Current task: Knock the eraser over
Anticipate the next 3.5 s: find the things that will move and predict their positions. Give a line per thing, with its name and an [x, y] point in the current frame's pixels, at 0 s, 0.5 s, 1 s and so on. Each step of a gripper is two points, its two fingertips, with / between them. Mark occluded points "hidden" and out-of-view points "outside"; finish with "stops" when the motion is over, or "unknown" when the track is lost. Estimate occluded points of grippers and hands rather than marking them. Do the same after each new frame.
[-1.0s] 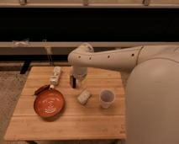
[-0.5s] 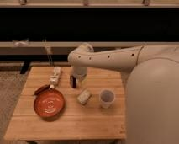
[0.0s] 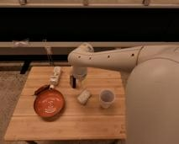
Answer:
black eraser: [73, 80] [73, 80] [73, 80] [73, 80] [73, 80] [72, 81] [70, 81] [69, 82]
robot's right gripper: [83, 89]/[70, 76] [83, 89]/[70, 76] [83, 89]/[69, 76] [84, 86]/[71, 74] [87, 83]/[75, 72] [88, 84]/[77, 73] [87, 87]/[75, 76] [82, 89]/[69, 79]

